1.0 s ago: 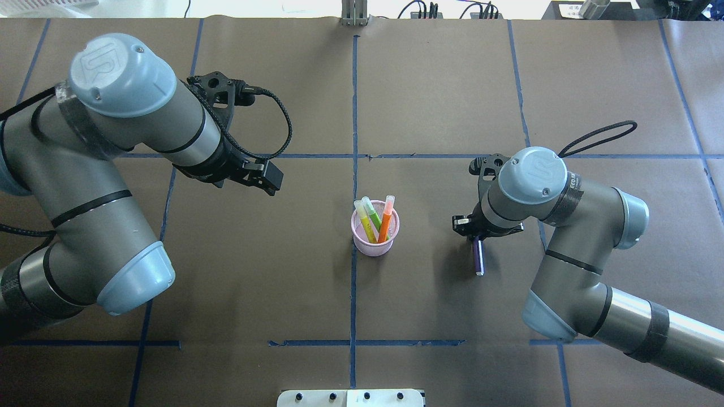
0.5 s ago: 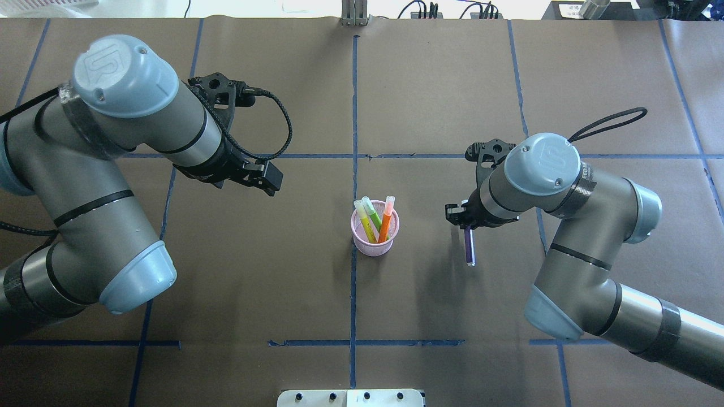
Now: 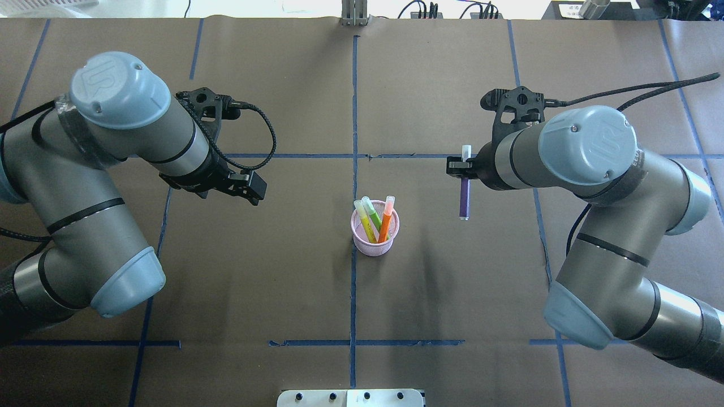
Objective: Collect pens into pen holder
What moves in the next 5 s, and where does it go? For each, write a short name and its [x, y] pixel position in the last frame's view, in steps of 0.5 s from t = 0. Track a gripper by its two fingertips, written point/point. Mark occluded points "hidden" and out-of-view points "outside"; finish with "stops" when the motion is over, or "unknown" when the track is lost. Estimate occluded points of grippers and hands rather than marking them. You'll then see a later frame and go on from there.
purple highlighter pen: [465, 183] [433, 172] [405, 189] [392, 196] [386, 202] [382, 211] [378, 220] stops
robot's left gripper: [209, 194]/[256, 200] [203, 197]/[250, 203] [203, 199]/[249, 205] [204, 200]/[250, 206] [205, 199]/[250, 205] [205, 199]/[251, 205] [205, 198]/[251, 204] [204, 197]/[250, 202] [190, 186]/[237, 191] [121, 163]/[167, 173] outside/[28, 153]
robot's right gripper: [459, 175]/[468, 175] [431, 161]/[440, 162] [404, 179]/[413, 181] [391, 186]/[400, 187] [386, 190]/[394, 191] [370, 194]/[402, 197] [360, 198]/[408, 205] [388, 207]/[435, 212] [434, 188]/[482, 187] [516, 166]/[561, 156] [641, 160]/[681, 143]

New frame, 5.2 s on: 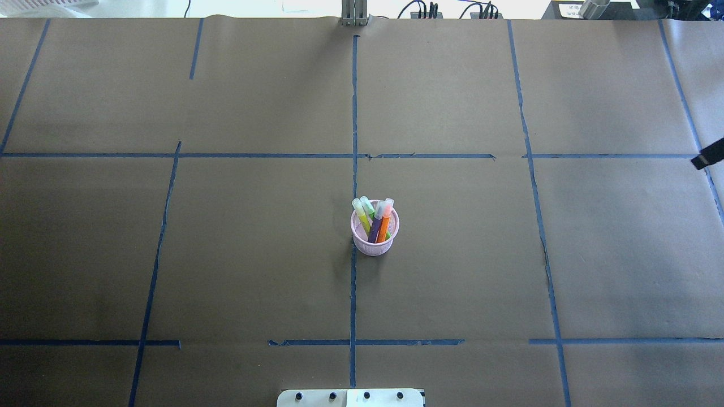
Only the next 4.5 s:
robot's right gripper: [694, 165]/outside outside outside outside stops

